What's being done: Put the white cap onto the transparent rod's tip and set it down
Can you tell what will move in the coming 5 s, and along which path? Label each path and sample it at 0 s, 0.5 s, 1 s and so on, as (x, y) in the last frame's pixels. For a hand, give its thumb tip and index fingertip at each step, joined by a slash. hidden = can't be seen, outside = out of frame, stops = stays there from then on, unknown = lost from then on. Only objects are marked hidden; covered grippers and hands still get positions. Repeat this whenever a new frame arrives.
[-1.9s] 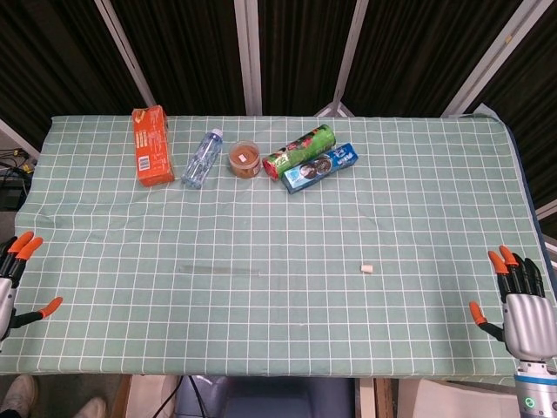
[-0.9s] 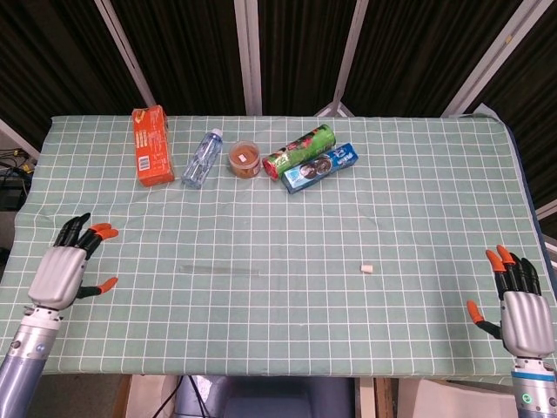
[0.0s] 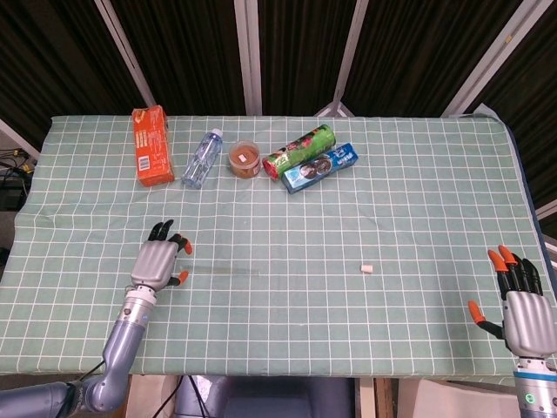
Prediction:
transparent glass rod: (219, 271) (219, 271) (219, 271) (219, 271) (219, 267) (218, 260) (213, 237) (205, 218) (199, 213) stops
left robot hand: (186, 272)/(190, 253) (203, 273)/(206, 256) (213, 275)/(217, 261) (214, 276)/(217, 266) (217, 272)/(218, 262) (218, 265)/(219, 254) (212, 243)/(213, 231) (202, 224)/(203, 212) (197, 220)/(197, 208) stops
right robot hand: (471, 301)/(489, 251) (471, 302)/(490, 252) (471, 302)/(490, 252) (471, 302)/(490, 252) (470, 302)/(490, 251) (470, 301)/(490, 251) (439, 287)/(450, 239) (393, 279)/(391, 244) (374, 278)/(372, 253) (370, 274)/(370, 258) (369, 274)/(369, 261)

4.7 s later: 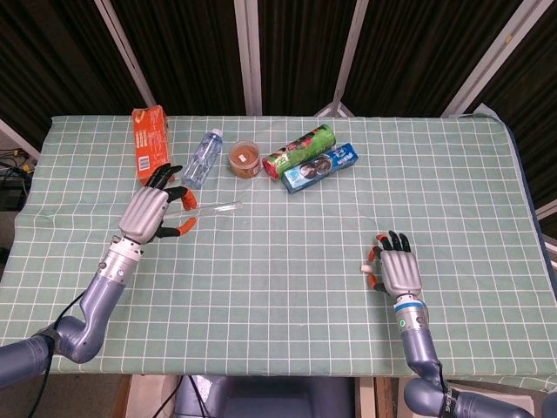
transparent glass rod: (198, 212) (197, 211) (197, 211) (210, 210) (233, 211) (252, 214) (261, 217) (268, 219) (274, 221) (278, 221) (279, 222)
small white cap: (367, 269) (367, 269) (367, 270) (370, 257) (368, 225) (358, 200) (342, 199) (334, 203) (327, 207) stops
left robot hand: (194, 219)/(195, 207) (193, 218)/(194, 207) (194, 218)/(195, 207) (208, 217)/(208, 205) (233, 218)/(233, 206) (251, 221)/(251, 209) (258, 224)/(258, 213) (265, 227)/(265, 214) (270, 229)/(270, 217) stops
right robot hand: (370, 274)/(370, 259) (368, 274)/(369, 262) (367, 274)/(368, 265) (371, 261)/(372, 252) (370, 229)/(370, 220) (360, 206)/(358, 194) (346, 205)/(338, 191) (337, 210)/(329, 196) (331, 213)/(321, 198) stops

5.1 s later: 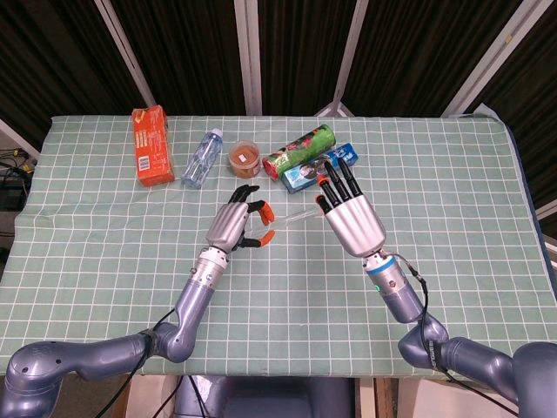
transparent glass rod: (279, 222) (281, 224) (282, 225) (280, 225) (274, 223) (269, 221) (266, 219) (266, 219) (266, 219) (269, 220) (272, 221)
small white cap: (325, 211) (325, 212) (325, 213) (323, 213) (324, 212) (325, 212) (325, 210) (320, 209) (316, 212) stops
right robot hand: (328, 217)/(319, 202) (328, 217)/(318, 203) (327, 219)/(317, 205) (326, 219)/(316, 205) (327, 218)/(317, 203) (328, 217)/(319, 203) (328, 215)/(319, 202) (324, 214)/(319, 201) (320, 216)/(315, 203) stops

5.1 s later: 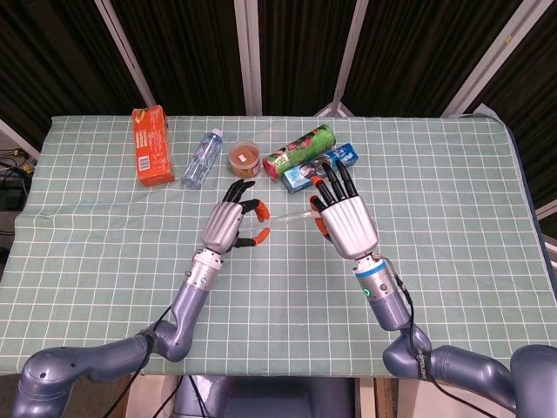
transparent glass rod: (272, 221) (274, 221) (274, 220) (273, 218) (267, 217) (262, 217) (262, 217) (265, 216) (267, 213) (266, 219) (253, 232)
small white cap: (314, 214) (314, 215) (313, 213) (312, 209) (307, 208) (303, 209) (303, 210) (305, 209) (308, 205) (307, 211) (295, 226)
left robot hand: (268, 228)/(268, 217) (270, 228)/(270, 217) (271, 227)/(271, 216) (270, 225)/(269, 214) (264, 225)/(264, 213) (259, 224)/(259, 213) (258, 224)/(258, 213) (261, 223)/(260, 212) (262, 220)/(261, 208) (260, 225)/(259, 214) (249, 238)/(248, 227)
right robot hand: (317, 219)/(312, 206) (316, 219)/(312, 207) (315, 220)/(308, 203) (317, 222)/(304, 191) (321, 226)/(312, 182) (313, 237)/(312, 184) (302, 233)/(308, 179) (293, 229)/(301, 175) (293, 230)/(302, 177) (296, 230)/(304, 176) (306, 230)/(313, 175)

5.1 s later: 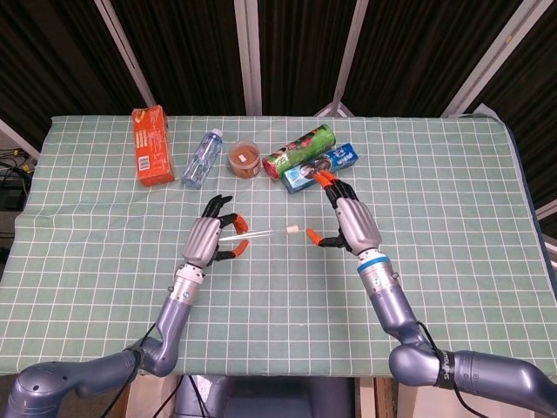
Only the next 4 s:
transparent glass rod: (251, 235) (246, 247) (240, 254) (239, 256) (236, 257) (230, 257) (225, 256) stops
small white cap: (292, 229) (286, 246) (280, 252) (279, 254) (275, 256) (269, 259) (264, 262) stops
left robot hand: (246, 240)/(246, 230) (242, 253)/(243, 243) (237, 259)/(238, 249) (235, 260)/(236, 251) (231, 262)/(232, 252) (222, 259)/(225, 249) (213, 253)/(217, 239) (193, 245)/(192, 212) (149, 247)/(138, 194)
right robot hand: (308, 230)/(314, 175) (322, 229)/(330, 175) (324, 229)/(332, 175) (325, 228)/(334, 174) (326, 229)/(335, 175) (325, 231)/(334, 177) (326, 234)/(336, 180) (355, 244)/(363, 190) (418, 270)/(424, 218)

